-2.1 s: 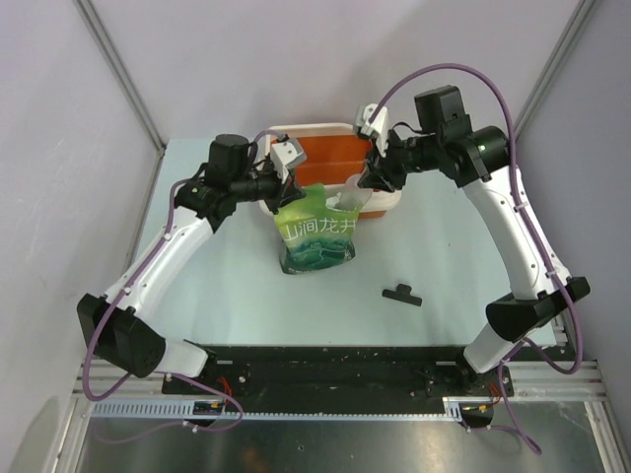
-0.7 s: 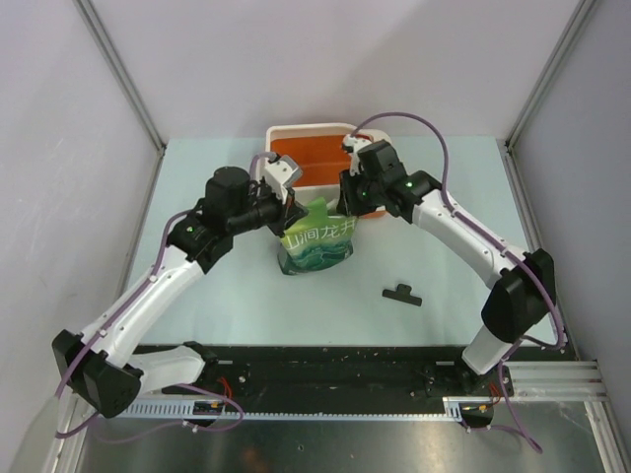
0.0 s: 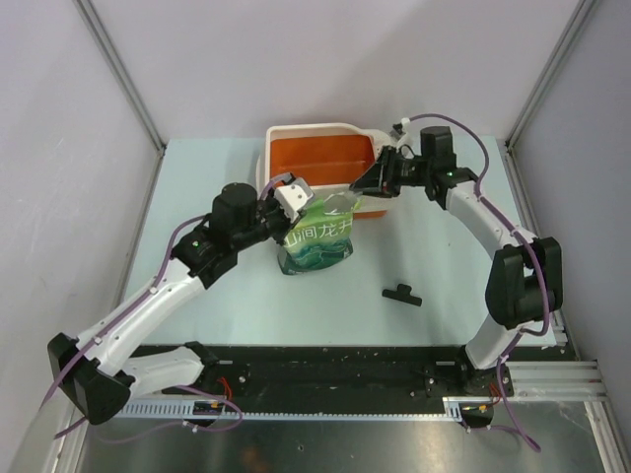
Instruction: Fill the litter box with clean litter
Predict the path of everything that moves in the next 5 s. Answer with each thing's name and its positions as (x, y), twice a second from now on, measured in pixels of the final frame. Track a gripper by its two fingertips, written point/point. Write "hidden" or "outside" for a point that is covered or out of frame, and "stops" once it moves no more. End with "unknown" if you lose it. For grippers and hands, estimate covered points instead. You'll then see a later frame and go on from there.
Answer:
clear plastic scoop: (341, 202) (351, 194) (353, 194) (355, 193) (362, 183) (366, 181) (377, 148) (364, 140) (353, 140) (351, 172) (341, 202)
robot's left gripper: (305, 212)/(305, 212) (306, 201)/(306, 201) (308, 200)/(308, 200) (309, 198)/(309, 198) (307, 197)/(307, 197) (306, 195)/(306, 195) (305, 193)/(305, 193) (305, 193)/(305, 193) (305, 198)/(305, 198) stops
robot's right gripper: (351, 188)/(354, 190) (365, 177)/(367, 181) (369, 178)/(371, 183) (373, 175)/(374, 180) (380, 165)/(382, 169) (389, 163)/(390, 168) (399, 133)/(400, 137) (370, 131)/(374, 131) (375, 104)/(381, 99) (357, 163)/(361, 157) (341, 190)/(345, 184)

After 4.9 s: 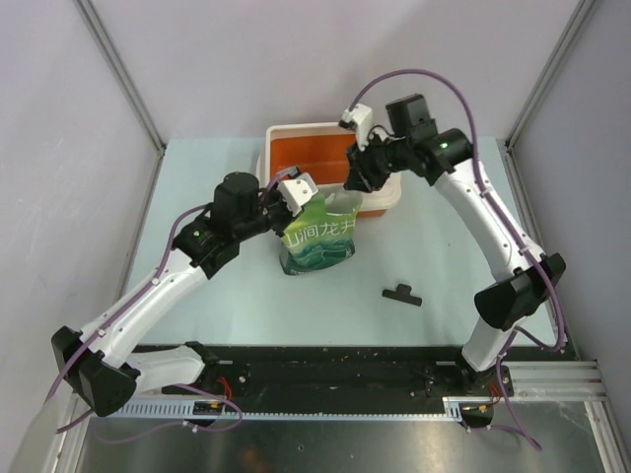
clear plastic scoop: (342, 200) (335, 215) (330, 224) (318, 221) (328, 208) (337, 201) (339, 202) (342, 203) (345, 202) (348, 197) (349, 196)
robot's right gripper: (346, 186)/(350, 181) (339, 201)/(345, 197) (336, 210)/(342, 209) (325, 211)/(331, 212) (338, 191)/(341, 195) (352, 183)/(353, 188) (355, 187)/(356, 192) (358, 189)/(359, 194) (362, 188)/(363, 193) (364, 180)/(365, 185) (365, 179)/(366, 184)

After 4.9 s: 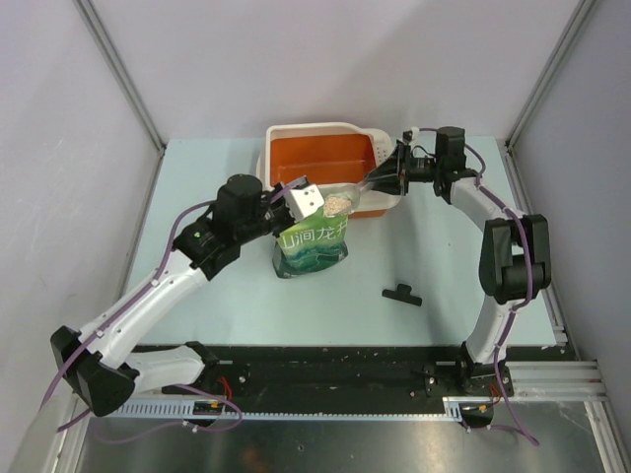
clear plastic scoop: (349, 196) (353, 193) (360, 187) (361, 158) (331, 150) (341, 148) (363, 132) (355, 136) (340, 191) (338, 204) (328, 213)
robot's left gripper: (300, 203)/(300, 203) (300, 198)/(300, 198) (293, 194)/(293, 194) (292, 191)/(292, 191) (293, 194)/(293, 194) (287, 205)/(287, 205) (290, 207)/(290, 207) stops
robot's right gripper: (365, 179)/(365, 184) (371, 176)/(371, 181) (377, 171)/(377, 177) (379, 144)/(379, 149) (354, 129)/(356, 132) (364, 133)/(367, 136) (353, 124)/(358, 122) (358, 123)/(362, 119) (345, 177)/(349, 173) (343, 192)/(345, 186) (330, 189)/(336, 184)

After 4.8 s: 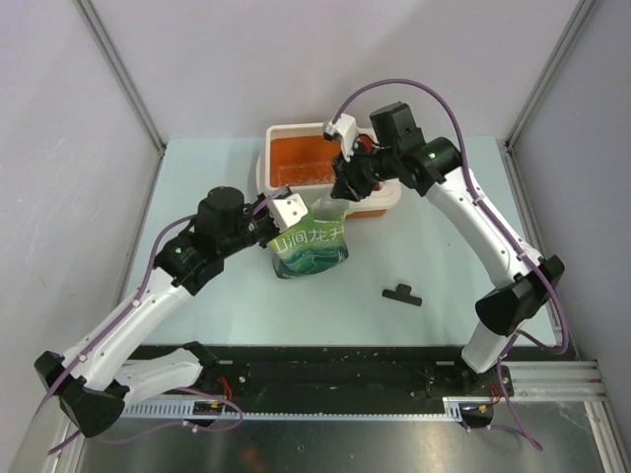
clear plastic scoop: (330, 209) (322, 224) (321, 228) (317, 226) (326, 218) (338, 211) (344, 209) (351, 207) (355, 205) (361, 202) (364, 198)
robot's left gripper: (288, 211)/(288, 211) (291, 209)/(291, 209) (296, 211)/(296, 211) (305, 211)/(305, 211) (306, 210)/(306, 210) (299, 215)/(299, 215) (300, 213)/(300, 213) (307, 211)/(307, 211) (305, 210)/(305, 210) (307, 208)/(307, 208) (302, 203)/(302, 203)
robot's right gripper: (333, 193)/(337, 187) (328, 203)/(334, 199) (332, 213)/(338, 209) (334, 216)/(339, 214) (338, 214)/(341, 216) (355, 198)/(357, 203) (364, 196)/(365, 201) (367, 193)/(368, 198) (372, 187)/(373, 192) (379, 184)/(379, 189) (384, 182)/(384, 187)

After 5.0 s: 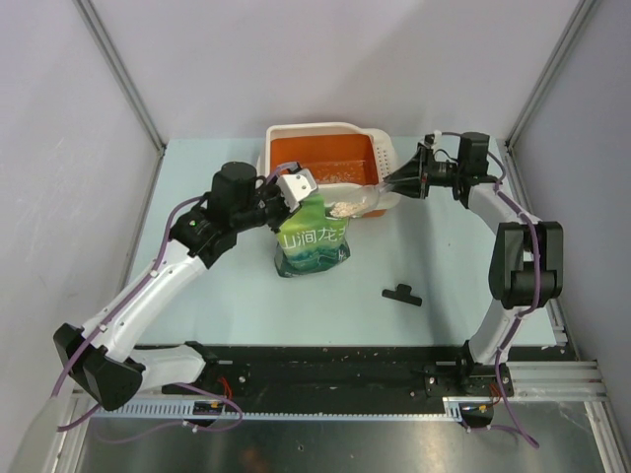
clear plastic scoop: (364, 198) (366, 186) (374, 164) (382, 160) (389, 161) (384, 144) (381, 137) (370, 161) (352, 190) (338, 209) (333, 220)
robot's right gripper: (384, 181)/(384, 186) (384, 174)/(383, 179) (398, 146)/(397, 151) (408, 137)/(409, 141) (407, 146)/(410, 149) (407, 130)/(411, 132) (388, 126)/(393, 126) (391, 127)/(395, 125) (367, 174)/(370, 171) (337, 198)/(342, 194) (340, 205)/(346, 202)

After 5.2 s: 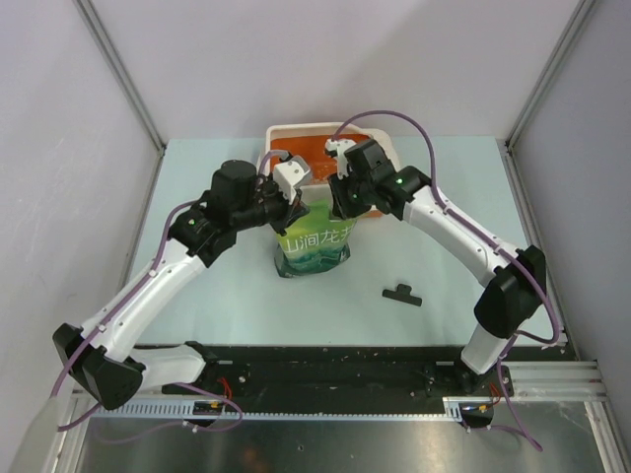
clear plastic scoop: (330, 226) (326, 227) (319, 225) (324, 216) (334, 209) (342, 208) (349, 207) (355, 204) (362, 201) (361, 181) (360, 147)
robot's right gripper: (337, 212)/(343, 209) (333, 217)/(339, 215) (324, 218)/(330, 217) (328, 205)/(331, 208) (347, 193)/(349, 198) (357, 192)/(358, 196) (367, 192)/(368, 196) (379, 188)/(379, 193) (384, 184)/(384, 188) (385, 165)/(385, 170) (381, 131)/(381, 135)

